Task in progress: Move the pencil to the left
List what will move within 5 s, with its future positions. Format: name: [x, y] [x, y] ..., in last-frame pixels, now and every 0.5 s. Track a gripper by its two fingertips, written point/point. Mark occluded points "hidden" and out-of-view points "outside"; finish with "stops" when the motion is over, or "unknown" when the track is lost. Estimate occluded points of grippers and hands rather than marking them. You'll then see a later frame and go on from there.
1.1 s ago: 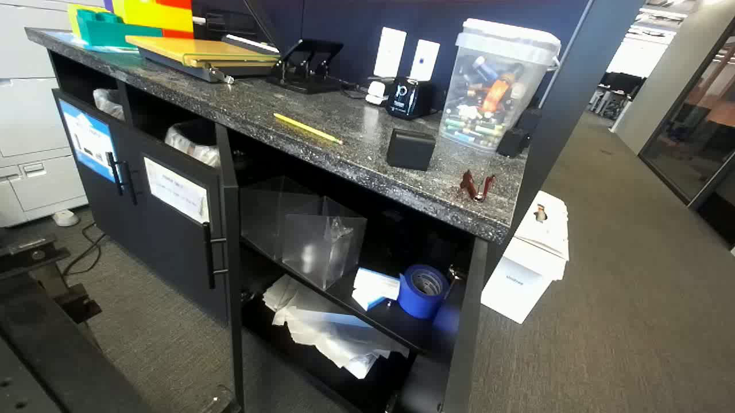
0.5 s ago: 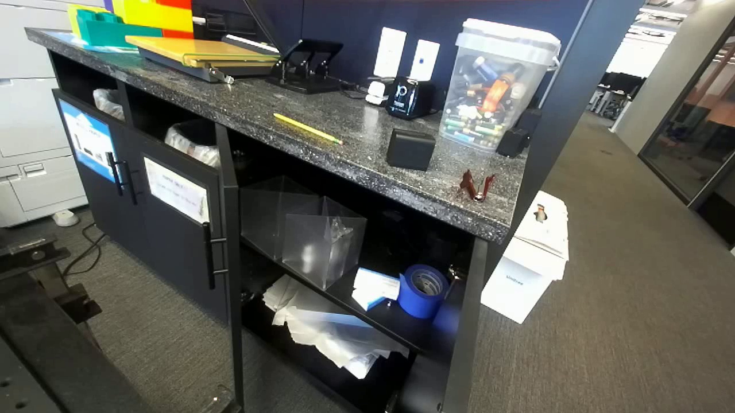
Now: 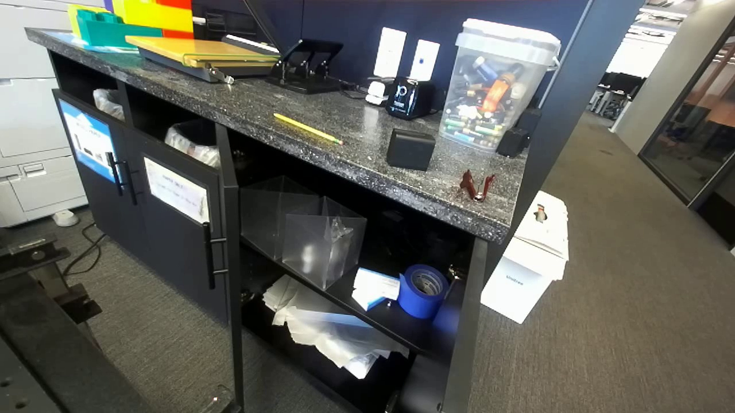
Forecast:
yellow pencil: [308, 128] [308, 128] [308, 128] [308, 128] [308, 128] [308, 128] [308, 128] [310, 125] [300, 103] [284, 84] [266, 90]
gripper: outside outside [283, 47]/[272, 28] [289, 91]/[288, 73] [313, 125]/[315, 108] [312, 139]/[319, 128] [315, 136]/[320, 131] [320, 133]/[321, 133] [316, 108]/[317, 107] [279, 93]/[280, 92] [240, 102]/[241, 101]

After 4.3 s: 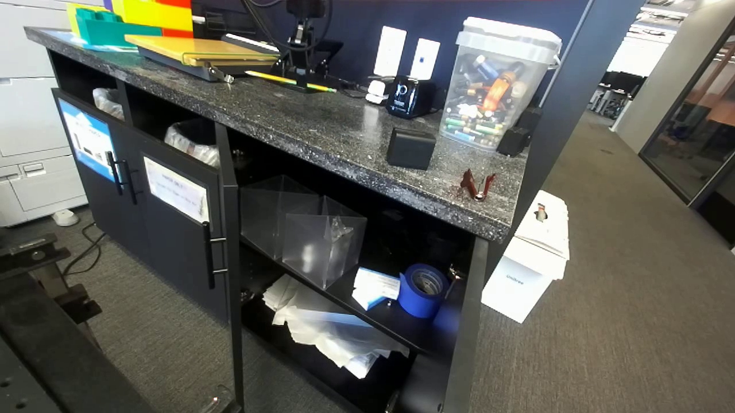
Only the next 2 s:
yellow pencil: [292, 81] [274, 87] [257, 93] [244, 97] [246, 96]
gripper: [302, 88]/[303, 87] [253, 102]/[254, 101] [241, 101]/[241, 99] [256, 105]/[259, 99] [255, 97]/[259, 84]

